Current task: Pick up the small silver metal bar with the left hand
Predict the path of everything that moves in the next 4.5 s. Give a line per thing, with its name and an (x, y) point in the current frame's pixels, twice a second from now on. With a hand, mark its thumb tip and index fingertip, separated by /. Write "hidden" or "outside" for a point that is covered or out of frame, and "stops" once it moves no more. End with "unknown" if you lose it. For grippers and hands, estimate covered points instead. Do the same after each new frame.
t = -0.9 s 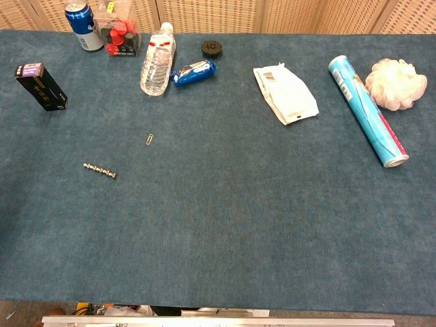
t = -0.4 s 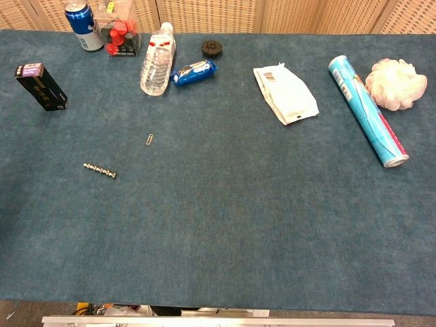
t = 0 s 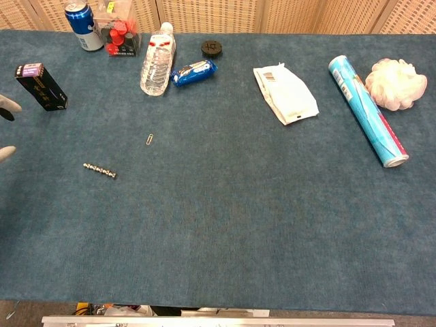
small silver metal bar: (100, 170) (100, 170) (100, 170) (100, 170) (100, 170) (100, 170) (101, 168) (102, 160) (113, 144) (134, 133)
left hand: (14, 149)/(20, 109) (56, 164)/(72, 133) (74, 172)/(82, 154) (86, 173)/(91, 159) (89, 174)/(92, 162) (90, 173)/(91, 164) (90, 170)/(91, 162) (91, 160)/(92, 152) (101, 142)/(103, 135) (123, 131)/(125, 124)

